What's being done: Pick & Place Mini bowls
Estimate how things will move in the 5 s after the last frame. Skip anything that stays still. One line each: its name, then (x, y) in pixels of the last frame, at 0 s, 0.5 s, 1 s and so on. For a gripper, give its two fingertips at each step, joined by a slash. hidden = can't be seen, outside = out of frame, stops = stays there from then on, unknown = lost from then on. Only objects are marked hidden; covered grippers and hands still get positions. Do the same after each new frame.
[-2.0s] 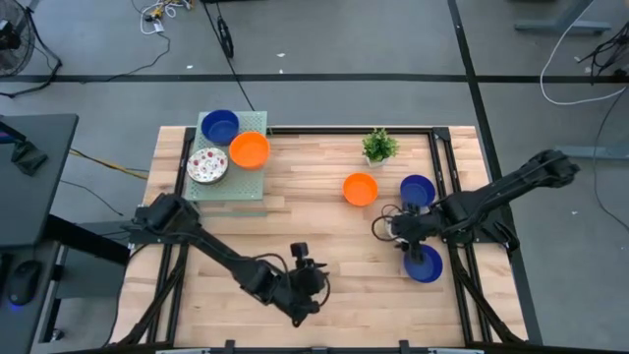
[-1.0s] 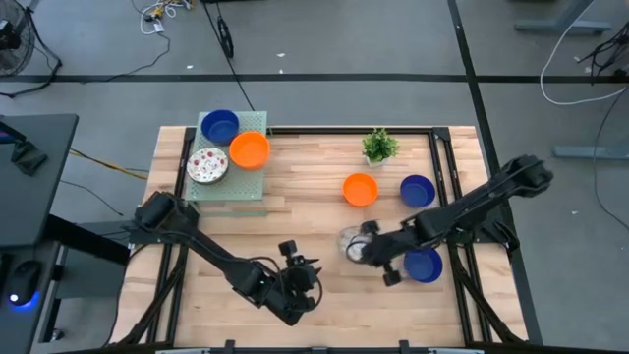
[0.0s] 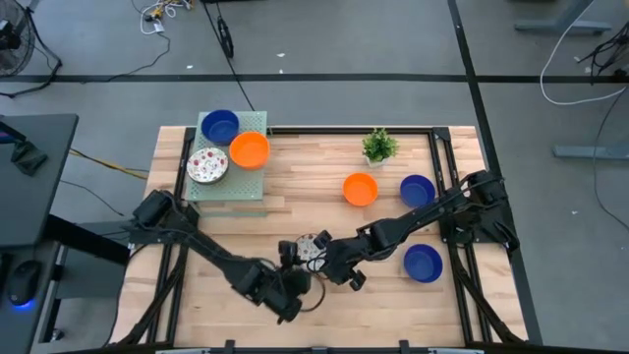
white patterned bowl: (311, 253) (311, 253) (307, 249) (302, 242) (288, 227) (237, 174) (213, 159) (209, 160) stops
robot's left gripper: (307, 263)/(307, 277) (306, 266)/(305, 274) (305, 278)/(305, 278) (302, 283)/(302, 284) (291, 241)/(291, 241) (250, 177)/(250, 178) (221, 171)/(221, 171) (219, 171)/(219, 172) (219, 173)/(219, 174) (217, 175)/(218, 176) (215, 175)/(219, 181)
robot's right gripper: (322, 270)/(322, 269) (323, 269)/(323, 269) (321, 272)/(317, 267) (344, 258)/(339, 246) (355, 261)/(353, 252) stops

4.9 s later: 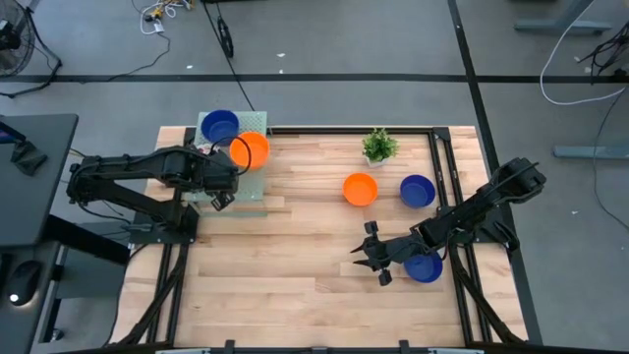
blue bowl: (418, 191) (418, 191) (418, 191) (418, 191) (418, 191) (418, 191) (418, 191) (418, 191) (418, 191) (416, 191) (401, 207)
robot's left gripper: (216, 176)/(219, 180) (217, 171)/(225, 181) (221, 171)/(221, 171) (226, 169)/(227, 169) (228, 165)/(228, 165) (227, 163)/(228, 164) (249, 172)/(249, 172) (309, 203)/(310, 203) (345, 238)/(345, 239) (343, 245)/(343, 247) (343, 248)/(343, 249)
robot's right gripper: (353, 262)/(351, 253) (353, 263)/(351, 253) (353, 263)/(351, 253) (353, 263)/(351, 253) (354, 263)/(352, 253) (354, 263)/(352, 253) (354, 262)/(352, 253) (381, 229)/(382, 220) (401, 204)/(408, 197) (398, 202)/(404, 196) (394, 217)/(394, 216)

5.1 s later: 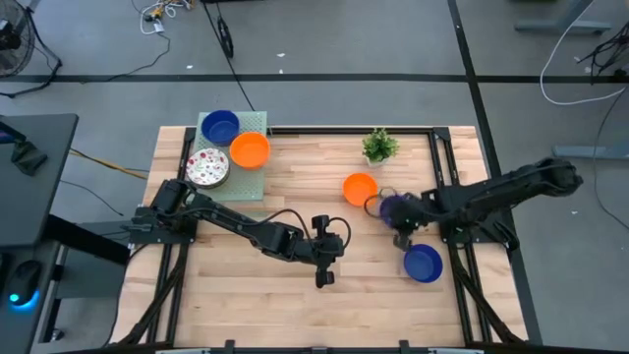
blue bowl: (397, 211) (370, 261) (363, 262) (360, 265) (359, 265) (351, 247) (318, 188) (248, 114) (220, 126) stops
robot's left gripper: (343, 248)/(343, 249) (351, 247)/(350, 263) (355, 264)/(350, 276) (353, 268)/(351, 275) (349, 279)/(349, 280) (347, 271)/(347, 271) (325, 209)/(325, 209) (261, 122)/(261, 122) (235, 119)/(235, 119) (235, 124)/(235, 125) (235, 126)/(236, 127)
robot's right gripper: (392, 228)/(392, 228) (384, 273)/(384, 273) (377, 276)/(377, 276) (376, 277)/(376, 277) (374, 276)/(373, 275) (374, 277)/(367, 268) (377, 276)/(372, 269) (378, 274)/(374, 268) (375, 270)/(371, 264) stops

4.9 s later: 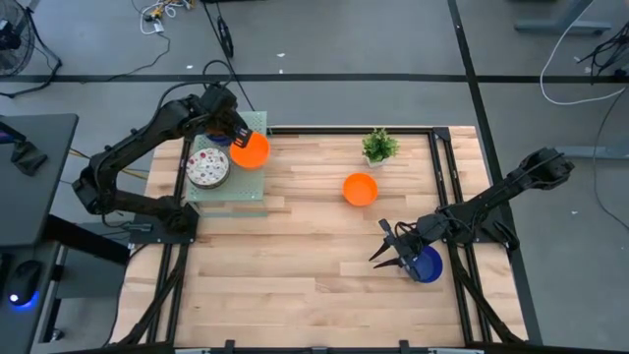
orange bowl: (360, 189) (360, 189) (360, 189) (360, 189) (360, 189) (362, 188) (351, 184) (337, 179) (325, 175) hidden hidden
robot's left gripper: (234, 126)/(236, 126) (233, 124)/(242, 129) (275, 137)/(283, 145) (325, 202)/(327, 214) (357, 207)/(358, 219) (356, 201)/(357, 212) (353, 202)/(353, 207) (352, 211)/(352, 211) (318, 183)/(319, 183) (267, 144)/(267, 145) (266, 152)/(266, 152)
robot's right gripper: (374, 268)/(370, 261) (374, 268)/(370, 261) (373, 267)/(369, 260) (374, 255)/(371, 248) (382, 229)/(382, 222) stops

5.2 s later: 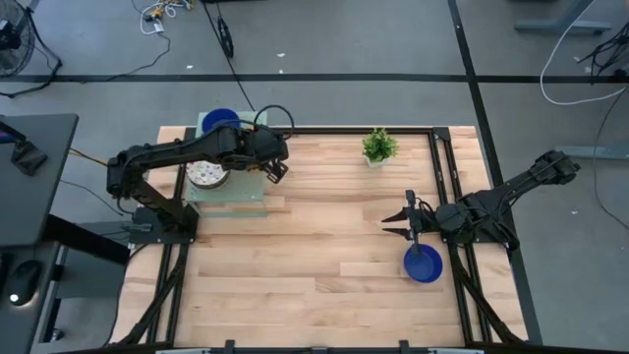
blue bowl: (423, 263) (423, 263) (423, 263) (423, 263) (423, 263) (423, 263) (423, 263) (378, 264) (349, 259) (345, 262) (342, 256)
robot's left gripper: (265, 154)/(266, 154) (263, 153)/(267, 157) (273, 151)/(280, 157) (332, 220)/(333, 224) (336, 250)/(337, 254) (337, 246)/(338, 250) (337, 244)/(338, 247) (346, 258)/(346, 263) (349, 261)/(345, 275) (344, 272)/(343, 274) (343, 271)/(342, 272)
robot's right gripper: (383, 229)/(382, 222) (383, 229)/(382, 222) (383, 229)/(382, 222) (382, 230)/(381, 223) (391, 263)/(388, 255) (423, 292)/(419, 278) (424, 287)/(423, 279) (392, 281)/(391, 281) (365, 272)/(365, 272) (362, 270)/(362, 270) (362, 277)/(355, 268)

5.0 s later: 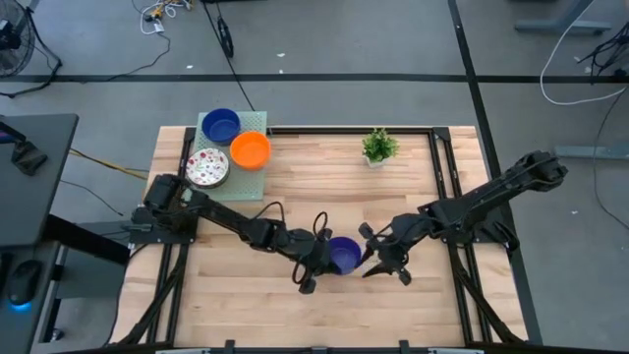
blue bowl: (342, 256) (296, 154) (236, 120) (222, 120) (222, 121) stops
robot's left gripper: (343, 271)/(342, 272) (315, 180)/(315, 180) (253, 107)/(253, 107) (243, 115)/(244, 115) (241, 117)/(242, 118) (238, 117)/(239, 118) stops
robot's right gripper: (362, 277)/(355, 268) (367, 273)/(364, 267) (365, 262)/(363, 258) stops

